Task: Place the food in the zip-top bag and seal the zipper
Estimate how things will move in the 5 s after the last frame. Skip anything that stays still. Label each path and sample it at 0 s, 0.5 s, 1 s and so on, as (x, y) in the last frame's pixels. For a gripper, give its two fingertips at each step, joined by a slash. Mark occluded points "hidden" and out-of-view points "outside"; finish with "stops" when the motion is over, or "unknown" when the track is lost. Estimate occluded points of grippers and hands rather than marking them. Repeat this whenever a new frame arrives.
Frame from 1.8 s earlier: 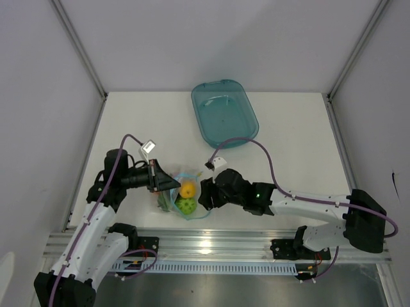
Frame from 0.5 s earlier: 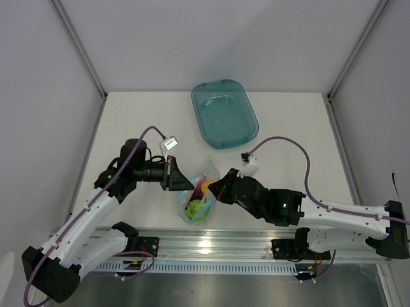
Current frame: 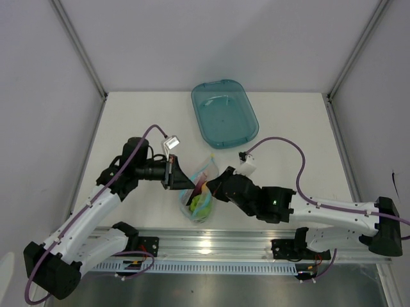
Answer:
clear zip-top bag with blue zipper: (199, 191) (193, 191) (190, 191) (190, 191) (194, 192) (198, 195) (200, 198) (202, 202) (204, 207) (204, 210) (202, 210)
bumpy light green fruit: (200, 206) (193, 203) (191, 203) (193, 202) (197, 200) (202, 203) (203, 207) (205, 210) (206, 216) (205, 220) (203, 221)
round yellow fruit: (208, 189) hidden hidden hidden (204, 186) (208, 188) (209, 191) (210, 195) (213, 200) (214, 203) (214, 204)
pinkish purple vegetable: (199, 185) (201, 178) (200, 176) (201, 174) (202, 175) (202, 181) (202, 185) (203, 189) (204, 193) (204, 196) (203, 199)
robot's left gripper: (195, 186)/(195, 186) (193, 181)/(197, 186) (194, 184)/(199, 191) (195, 186)/(200, 190) (195, 187)/(195, 187) (198, 189)/(198, 189) (199, 191)/(199, 191) (200, 193)/(200, 193) (197, 198)/(197, 198) stops
robot's right gripper: (208, 183)/(208, 183) (199, 179)/(199, 179) (197, 177)/(197, 177) (196, 178)/(196, 178) (197, 175)/(202, 178) (236, 146)/(256, 147) (229, 166)/(241, 155) (221, 182)/(227, 166) (221, 180)/(223, 164) (216, 194)/(214, 179) (211, 186)/(210, 185)

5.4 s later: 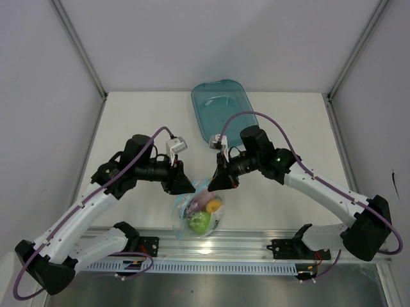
clear zip-top bag with blue zipper: (198, 210) (199, 216) (202, 220) (203, 220) (202, 221) (203, 223) (204, 223) (202, 226) (200, 221) (211, 217) (212, 222)
bumpy light green fruit: (199, 222) (200, 226) (202, 229) (202, 228) (202, 230) (204, 232) (201, 234) (202, 233) (200, 229) (214, 228) (212, 233)
round yellow fruit: (214, 207) (217, 213) (221, 218) (220, 218) (221, 219) (223, 221) (222, 224) (221, 221) (219, 218) (228, 213) (225, 217)
small red-orange fruit: (208, 203) (215, 208) (223, 211) (224, 212) hidden hidden (224, 218) (225, 215) (222, 211) (229, 204) (229, 209)
dark green cucumber: (213, 223) (217, 226) (223, 228) (227, 225) (224, 229) (223, 232) (224, 232) (222, 231) (221, 228) (231, 224) (230, 229)
pinkish purple vegetable: (202, 201) (206, 205) (213, 209) (214, 209) (213, 209) (213, 211) (216, 212) (216, 211) (214, 207) (217, 206) (217, 210)
robot's left gripper: (192, 184)/(195, 189) (200, 173)/(206, 189) (209, 186)/(210, 203) (212, 198)/(213, 206) (212, 205)/(212, 205) (212, 209)/(212, 209) (213, 211)/(213, 211) (212, 208)/(212, 214) (210, 201)/(211, 214) (213, 202)/(213, 203) (216, 209)/(216, 209)
robot's right gripper: (208, 189)/(208, 188) (211, 198)/(211, 198) (212, 201)/(213, 201) (211, 199)/(212, 199) (214, 201)/(226, 192) (220, 205)/(228, 194) (218, 200)/(221, 195) (220, 202)/(220, 202) (216, 194)/(216, 194) (219, 187)/(219, 187) (225, 197)/(226, 193)

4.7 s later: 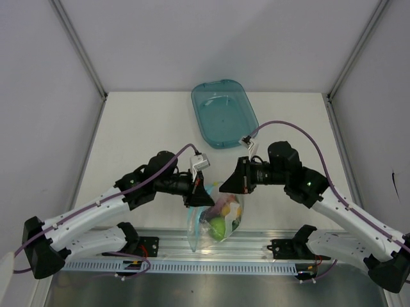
clear zip-top bag with blue zipper: (215, 216) (210, 224) (211, 226) (210, 226) (205, 225) (203, 224) (203, 222) (202, 222) (204, 223) (206, 226) (206, 229)
bumpy light green fruit: (218, 228) (210, 235) (208, 237) (206, 237) (204, 234) (202, 233) (201, 232) (201, 232) (203, 233) (206, 235) (207, 236)
round yellow fruit: (231, 212) (223, 219) (223, 223) (223, 223) (222, 221) (221, 223) (220, 222) (220, 222) (221, 222) (223, 223) (224, 224)
small red-orange fruit: (231, 201) (228, 212) (230, 219) (229, 219) (226, 215) (224, 215) (224, 212) (224, 212) (225, 213) (227, 215) (226, 217)
dark green cucumber: (234, 223) (228, 232) (234, 225) (234, 224) (227, 228) (223, 232) (223, 231) (222, 231) (224, 231) (225, 231) hidden
pinkish purple vegetable: (218, 206) (217, 211) (218, 214) (218, 214) (215, 212) (213, 212) (213, 210) (212, 210) (213, 212) (214, 215) (214, 218)
robot's left gripper: (215, 203)/(215, 203) (216, 212)/(216, 212) (216, 217)/(216, 217) (216, 218)/(216, 218) (210, 193)/(212, 204) (211, 180)/(214, 188) (211, 181)/(214, 190) (214, 184)/(217, 192) (216, 189)/(216, 189) (218, 195)/(218, 195) (217, 203)/(217, 203)
robot's right gripper: (219, 189)/(220, 189) (225, 200)/(227, 193) (223, 209)/(224, 195) (219, 206)/(219, 203) (215, 204)/(215, 204) (211, 203)/(211, 203) (209, 200)/(209, 200) (209, 200)/(209, 200) (211, 199)/(211, 199) (213, 203)/(213, 203) (215, 209)/(217, 205)

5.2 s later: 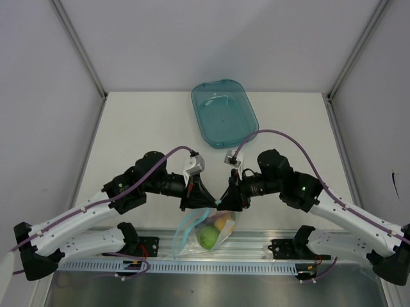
clear zip-top bag with blue zipper: (206, 229) (206, 228) (206, 228) (206, 227) (207, 224) (219, 218) (226, 219) (226, 220) (225, 220) (225, 220) (221, 213)
bumpy light green fruit: (208, 237) (207, 236) (206, 236) (205, 236) (205, 234) (217, 230) (219, 230) (216, 229) (215, 229) (215, 228) (211, 222)
round yellow fruit: (224, 224) (224, 225) (223, 226) (223, 226) (224, 225) (234, 219) (236, 223) (234, 225) (233, 225) (233, 224) (231, 219)
small red-orange fruit: (226, 217) (227, 217) (228, 216) (228, 216) (228, 215) (240, 208) (247, 210) (247, 213) (246, 213) (247, 213) (240, 210)
dark green cucumber: hidden hidden hidden (231, 226) (230, 227) (244, 222) (250, 226) (248, 229) (248, 229) (247, 229) (240, 226)
pinkish purple vegetable: (215, 217) (215, 217) (216, 216) (217, 215) (217, 213) (225, 208) (230, 209) (229, 211) (228, 211) (229, 210) (226, 204)
robot's left gripper: (217, 204)/(217, 204) (217, 203)/(217, 203) (217, 202)/(217, 202) (217, 202)/(217, 202) (217, 199)/(217, 199) (217, 196)/(217, 196) (209, 208)/(209, 208) (210, 207)/(210, 207) (211, 208)/(211, 208) (211, 208)/(211, 208) (209, 201)/(209, 201)
robot's right gripper: (217, 207)/(218, 203) (218, 213)/(219, 206) (217, 212)/(217, 203) (215, 208)/(215, 208) (214, 202)/(214, 202) (221, 190)/(221, 190) (230, 178)/(230, 178) (220, 196)/(220, 187) (218, 205)/(217, 200) (214, 199)/(214, 199) (230, 184)/(230, 184)

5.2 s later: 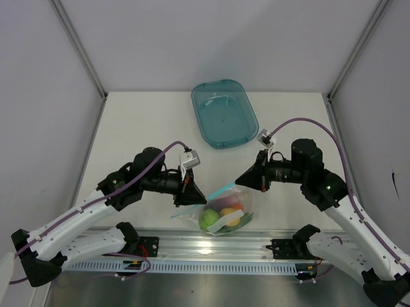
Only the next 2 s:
clear zip-top bag with blue zipper: (220, 210) (227, 203) (233, 201) (262, 175) (277, 174)
bumpy light green fruit: (209, 220) (215, 213) (222, 210) (248, 169) (266, 167)
round yellow fruit: (230, 217) (236, 211) (242, 211) (256, 182) (275, 175)
small red-orange fruit: (236, 209) (240, 204) (245, 203) (257, 196) (267, 191)
dark green cucumber: (236, 224) (238, 220) (240, 221) (247, 191) (265, 181)
pinkish purple vegetable: (225, 202) (233, 197) (239, 196) (271, 186) (288, 183)
green bell pepper: (220, 227) (224, 221) (226, 219) (237, 185) (253, 176)
robot's left gripper: (206, 201)/(206, 201) (194, 201)/(194, 201) (186, 196)/(193, 205) (182, 184)/(196, 198) (186, 185)/(198, 200)
robot's right gripper: (236, 180)/(236, 180) (254, 175)/(254, 175) (259, 173)/(259, 173) (300, 157)/(300, 157) (317, 160)/(322, 166)

